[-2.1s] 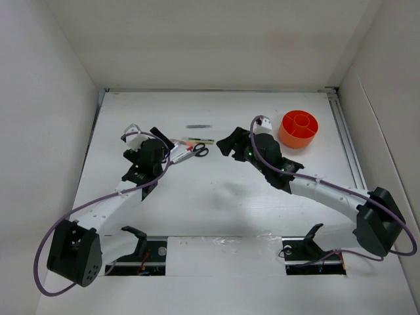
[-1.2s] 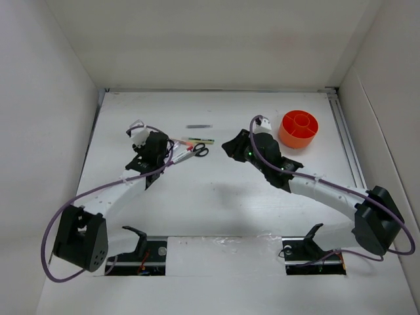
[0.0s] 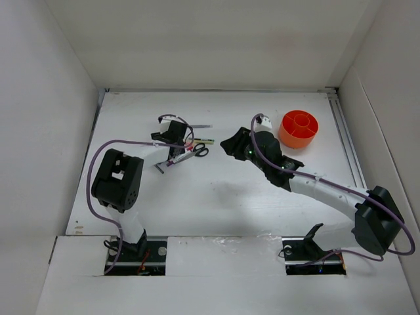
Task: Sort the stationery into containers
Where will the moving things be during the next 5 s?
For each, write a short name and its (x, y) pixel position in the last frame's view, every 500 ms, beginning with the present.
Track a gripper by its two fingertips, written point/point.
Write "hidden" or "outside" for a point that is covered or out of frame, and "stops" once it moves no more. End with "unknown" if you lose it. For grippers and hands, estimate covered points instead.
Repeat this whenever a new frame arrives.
clear bottle with blue cap: (174, 152) (174, 152) (174, 150) hidden hidden (207, 153) (210, 157) (225, 144) (286, 95) (300, 85) hidden
left gripper: (171, 148)/(180, 152) (172, 150)/(180, 154) (170, 152)/(177, 155) (175, 151)/(181, 155) (192, 151)/(196, 155) (209, 151)/(211, 156) (212, 155)/(214, 159) (211, 152)/(212, 157) (204, 150)/(204, 155) (203, 152)/(203, 157) (204, 154)/(204, 157)
right gripper: (220, 142)/(227, 154) (220, 143)/(226, 154) (220, 144)/(226, 155) (218, 144)/(225, 154) (214, 144)/(223, 153) (211, 144)/(221, 152) (211, 143)/(218, 149) (226, 131)/(232, 136) (290, 90)/(294, 96) (296, 90)/(299, 95) (290, 101)/(295, 105)

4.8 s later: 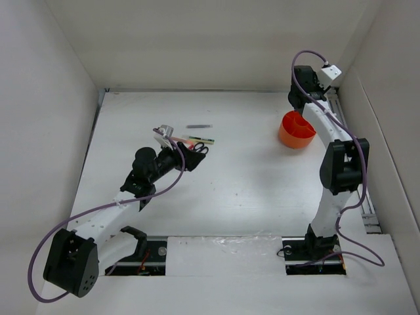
black-handled scissors: (193, 154) (193, 154) (193, 154) (193, 154) (193, 154) (193, 154) (193, 154) (193, 154) (198, 157) (223, 136) (276, 93)
left gripper: (204, 154)/(204, 157) (204, 154)/(204, 157) (204, 154)/(204, 157) (191, 147)/(191, 152) (177, 146)/(176, 151) (180, 148)/(179, 153) (181, 149)/(181, 154) (181, 148)/(181, 154) (181, 148)/(180, 153) (181, 148)/(181, 153) (184, 149)/(184, 153)
right gripper: (290, 100)/(295, 105) (289, 102)/(295, 107) (289, 108)/(295, 112) (239, 113)/(247, 117) (201, 137)/(210, 142) (202, 144)/(209, 149) (203, 147)/(208, 151) (203, 148)/(208, 152) (208, 151)/(211, 155) (232, 132)/(235, 136) (278, 91)/(280, 97)

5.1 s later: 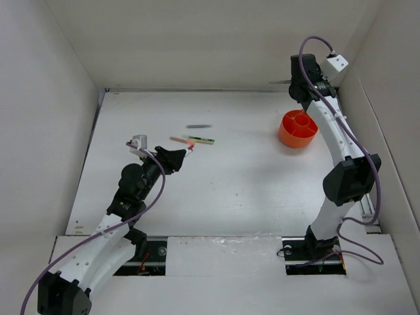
black-handled scissors: (290, 82) (324, 85) (325, 96) (320, 106) (317, 109) (315, 111) (313, 112) (311, 114) (309, 116) (307, 117) (305, 119)
right gripper: (290, 81)/(291, 86) (312, 87)/(315, 93) (309, 94)/(312, 100) (305, 103)/(308, 108) (293, 109)/(297, 114) (280, 114)/(284, 119) (267, 119)/(271, 124) (254, 125)/(257, 130) (240, 130)/(244, 135) (227, 136)/(231, 140) (214, 141)/(218, 145)

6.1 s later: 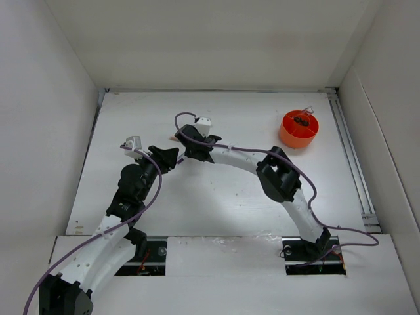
white marker with purple cap: (188, 155) (195, 156) (207, 157) (211, 159) (211, 159) (214, 160) (219, 161) (268, 115) (319, 106) (326, 112) (327, 116)
left gripper: (178, 148)/(178, 153) (178, 148)/(178, 153) (178, 148)/(178, 152) (172, 150)/(172, 155) (173, 156)/(172, 161) (177, 157)/(176, 162) (184, 161)/(184, 166) (200, 157)/(200, 161) (204, 155)/(204, 159) stops
right gripper: (185, 153)/(190, 157) (192, 158)/(197, 161) (206, 166)/(211, 167) (208, 166)/(213, 166) (208, 156)/(213, 156) (212, 154)/(217, 154) (216, 153)/(221, 153) (269, 108)/(273, 111) (318, 103)/(321, 107) (322, 110)/(326, 115) (318, 115)/(322, 119)

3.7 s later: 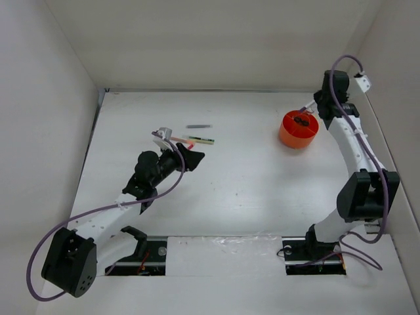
white marker with purple cap: (313, 103) (324, 109) (327, 114) (327, 116) hidden hidden (310, 126) stops
white marker with red cap: (183, 154) (183, 154) (183, 154) (183, 154) (183, 154) (183, 154) (183, 154) (183, 154) (183, 154) (184, 154) (194, 161)
left gripper: (203, 153)/(203, 157) (205, 157)/(205, 161) (205, 157)/(205, 161) (205, 157)/(205, 161) (204, 156)/(204, 160) (201, 154)/(201, 158) (194, 151)/(194, 155) (182, 151)/(182, 155) stops
right gripper: (314, 98)/(318, 102) (322, 107)/(325, 112) (320, 113)/(324, 117) (313, 117)/(317, 120) (300, 115)/(306, 120) (285, 107)/(293, 113) (232, 119)/(241, 125) (194, 137)/(205, 140) (183, 146)/(193, 148) (185, 150)/(192, 151) (193, 154)/(198, 155)

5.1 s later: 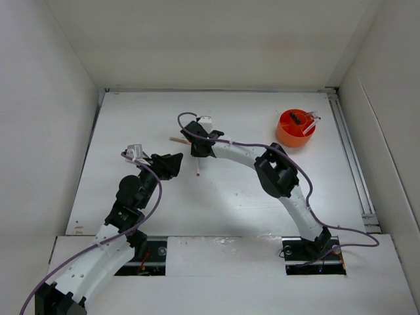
white marker with red cap: (198, 163) (205, 168) (206, 169) (264, 115) (306, 100) (316, 112) (322, 118) hidden hidden hidden hidden
right gripper: (195, 156)/(199, 156) (201, 161)/(206, 161) (202, 160)/(208, 160) (265, 107)/(269, 110) (309, 94)/(312, 98) (315, 109)/(318, 114) (313, 119)/(316, 123) (302, 123)/(306, 127) (296, 123)/(301, 127) (291, 121)/(299, 127) (292, 121)/(300, 127)

